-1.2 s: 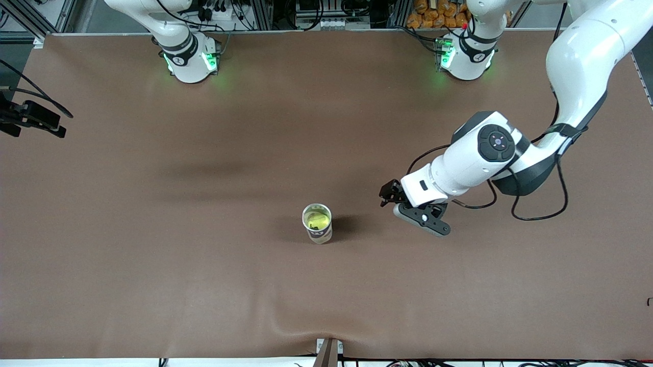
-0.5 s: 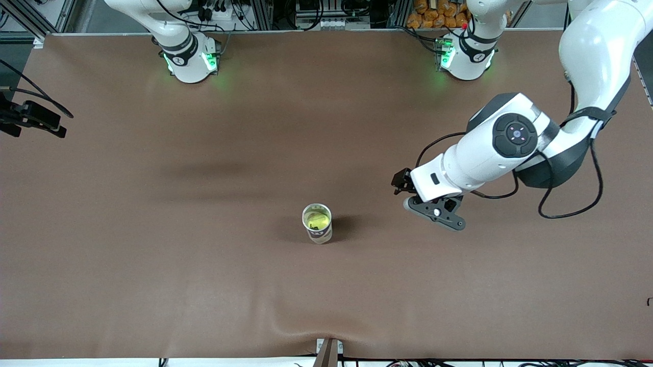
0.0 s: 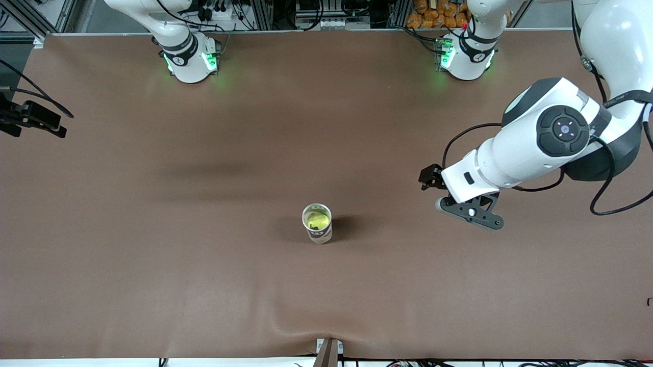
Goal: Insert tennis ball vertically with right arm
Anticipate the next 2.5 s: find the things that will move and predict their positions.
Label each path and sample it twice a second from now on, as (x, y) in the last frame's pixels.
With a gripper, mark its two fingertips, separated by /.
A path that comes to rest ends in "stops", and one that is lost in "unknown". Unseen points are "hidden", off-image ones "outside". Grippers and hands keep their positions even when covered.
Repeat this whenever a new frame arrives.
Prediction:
robot's left gripper: (424, 187)/(459, 200) (433, 188)/(468, 201) (448, 189)/(486, 197) (510, 171)/(554, 174) (545, 138)/(592, 135) (547, 103)/(592, 99)
robot's right gripper: (22, 133)/(64, 134) (17, 133)/(59, 134) (2, 129)/(43, 133) outside/(37, 127) (3, 116)/(45, 122) (19, 124)/(60, 129)

